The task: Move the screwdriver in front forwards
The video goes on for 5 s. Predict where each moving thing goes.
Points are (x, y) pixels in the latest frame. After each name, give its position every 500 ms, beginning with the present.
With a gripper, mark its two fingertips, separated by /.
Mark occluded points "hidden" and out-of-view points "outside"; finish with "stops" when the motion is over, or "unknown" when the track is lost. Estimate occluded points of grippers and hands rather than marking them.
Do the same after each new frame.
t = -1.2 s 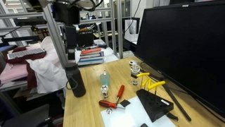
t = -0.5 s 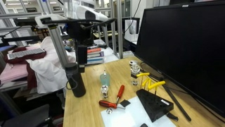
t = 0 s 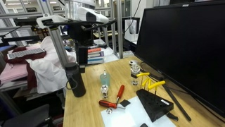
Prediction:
gripper: (83, 72)/(80, 63) (88, 74)/(85, 64) (103, 93)/(102, 80) (105, 101)/(108, 88) (106, 102)/(109, 89) (106, 109)/(112, 96) (104, 111)/(110, 98) (104, 113)/(110, 100) (103, 115)/(109, 102) (104, 114)/(109, 103) (105, 110)/(107, 105)

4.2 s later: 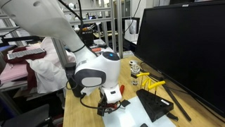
red and black handled screwdriver: (110, 105) (110, 105) (110, 106) (109, 105) (107, 103) (97, 107) (89, 109) (85, 110) (75, 111) (74, 113) (75, 114)
gripper: (103, 115)/(109, 103) (104, 112)/(108, 104) (105, 110)/(108, 105) (105, 108)/(106, 104) (106, 106)/(107, 101) (99, 109)/(98, 104) (88, 116)/(84, 111) (87, 115)/(84, 110) (78, 115)/(74, 111) (77, 116)/(71, 114) (78, 117)/(72, 115)

